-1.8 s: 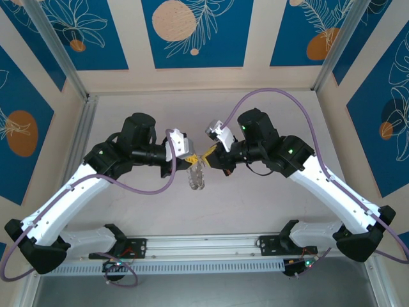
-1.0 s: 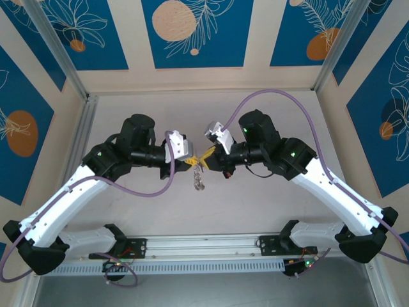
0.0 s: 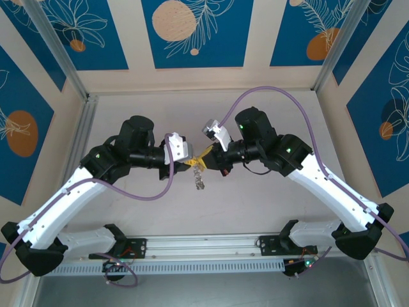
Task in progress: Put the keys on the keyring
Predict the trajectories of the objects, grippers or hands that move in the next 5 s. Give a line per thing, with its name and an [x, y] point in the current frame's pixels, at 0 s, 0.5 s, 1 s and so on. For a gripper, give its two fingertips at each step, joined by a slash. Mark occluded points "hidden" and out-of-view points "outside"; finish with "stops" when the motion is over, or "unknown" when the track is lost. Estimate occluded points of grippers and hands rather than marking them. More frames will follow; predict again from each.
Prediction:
key with yellow tag: [200, 164] [199, 164] [198, 164] [197, 162] [198, 163] [199, 166] [200, 168] [201, 169] [202, 169] [205, 170] [206, 170]
robot's right gripper: [199, 160]/[199, 160] [198, 161]/[198, 161] [197, 163]/[197, 163] [197, 160]/[197, 160] [198, 162]/[198, 162] [200, 168]/[200, 168] [201, 168]/[201, 168] [203, 167]/[203, 167] [205, 168]/[205, 168] [216, 169]/[216, 169] [206, 167]/[206, 167]

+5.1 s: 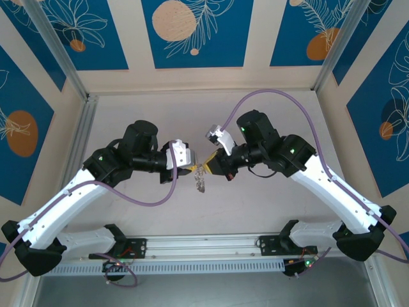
metal plate with keyrings: [199, 177] [197, 178] [196, 178] [196, 177] [197, 176] [198, 178] [197, 177] [196, 178] [199, 180] stops
key with yellow tag: [204, 169] [201, 169] [200, 169] [201, 168] [202, 167] [203, 168] [202, 168] [199, 170] [200, 174] stops
robot's right gripper: [205, 166]/[205, 166] [200, 166]/[200, 166] [201, 165]/[201, 165] [204, 164]/[204, 164] [201, 165]/[201, 165] [203, 165]/[203, 165] [202, 166]/[202, 166] [200, 169]/[200, 169] [211, 173]/[213, 163] [206, 171]/[207, 159] [205, 173]/[205, 163]

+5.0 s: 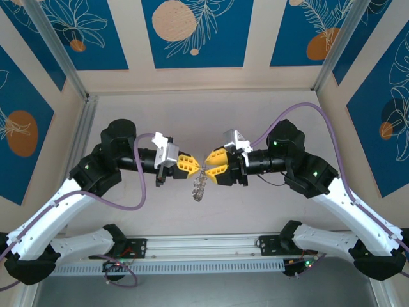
metal plate with keyrings: [201, 183] [201, 183] [203, 182] [203, 179] [203, 177] [204, 179] [203, 173] [203, 174] [203, 176] [203, 178] [200, 176]
key with yellow tag: [203, 176] [204, 175] [204, 173] [204, 173] [205, 171] [206, 171] [205, 164] stops
robot's left gripper: [200, 169]/[200, 169] [201, 168]/[201, 168] [202, 166]/[202, 167] [203, 166]/[203, 166] [203, 165]/[203, 165] [204, 164]/[204, 167] [198, 155]/[199, 166] [197, 155]/[198, 162] [198, 160]/[198, 160] [201, 162]/[201, 162] [199, 155]/[199, 155]
robot's right gripper: [205, 173]/[205, 163] [206, 176]/[206, 164] [205, 168]/[205, 162] [205, 165]/[205, 165] [205, 165]/[205, 165] [206, 165]/[206, 165] [204, 159]/[204, 159] [200, 162]/[200, 162] stops

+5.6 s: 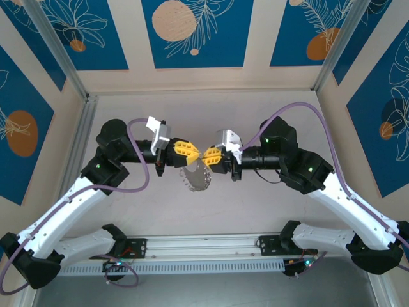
metal plate with keyrings: [196, 174] [199, 174] [200, 171] [197, 167] [197, 170] [194, 169] [194, 169] [198, 170] [203, 169] [202, 167] [200, 164]
robot's left gripper: [198, 153]/[198, 153] [197, 151]/[197, 151] [197, 153]/[197, 153] [193, 146]/[194, 155] [188, 149]/[189, 159] [193, 153]/[193, 157] [195, 155]/[195, 155] [198, 152]/[198, 152] [199, 151]/[199, 152] [199, 149]/[199, 151] [191, 146]/[192, 156]
robot's right gripper: [202, 160]/[203, 158] [205, 162]/[206, 155] [199, 157]/[200, 153] [199, 153]/[199, 153] [198, 155]/[198, 155] [196, 158]/[196, 158] [198, 157]/[198, 157] [199, 158]/[200, 153] [202, 158]/[203, 154] [204, 154]/[204, 154] [205, 152]/[205, 152]

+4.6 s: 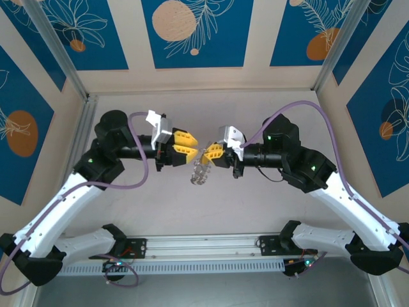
key with yellow tag: [205, 158] [205, 158] [201, 161] [201, 164] [201, 163] [202, 160] [201, 156] [199, 155] [196, 154] stops
robot's left gripper: [197, 143]/[197, 151] [193, 148]/[193, 158] [194, 148]/[195, 158] [198, 154]/[198, 155] [199, 154]/[199, 154] [199, 149]/[199, 149] [197, 146]/[197, 146] [196, 143]/[196, 143] [197, 143]/[197, 144] [195, 145]/[195, 145] [195, 141]/[194, 147]
robot's right gripper: [206, 154]/[206, 154] [204, 152]/[204, 152] [201, 157]/[201, 157] [200, 157]/[200, 157] [202, 158]/[202, 157] [202, 155]/[202, 153] [202, 154]/[202, 152] [201, 159]/[201, 158] [208, 161]/[209, 150] [197, 152]/[197, 145] [197, 147]/[197, 147]

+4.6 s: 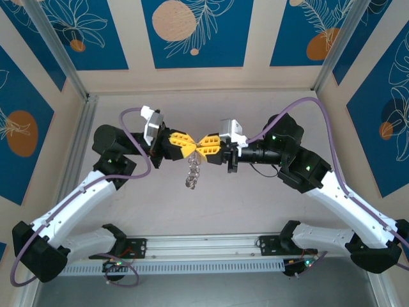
metal plate with keyrings: [194, 168] [195, 168] [196, 167] [196, 167] [194, 167] [194, 166] [194, 164] [197, 163] [193, 158] stops
robot's left gripper: [195, 145]/[195, 145] [191, 138]/[191, 149] [191, 148]/[191, 159] [190, 150]/[191, 161] [189, 149]/[190, 160] [188, 148]/[189, 158] [194, 152]/[194, 153] [193, 143]/[193, 144] [194, 140]/[194, 140] [193, 137]/[193, 137] [192, 136]/[192, 136]

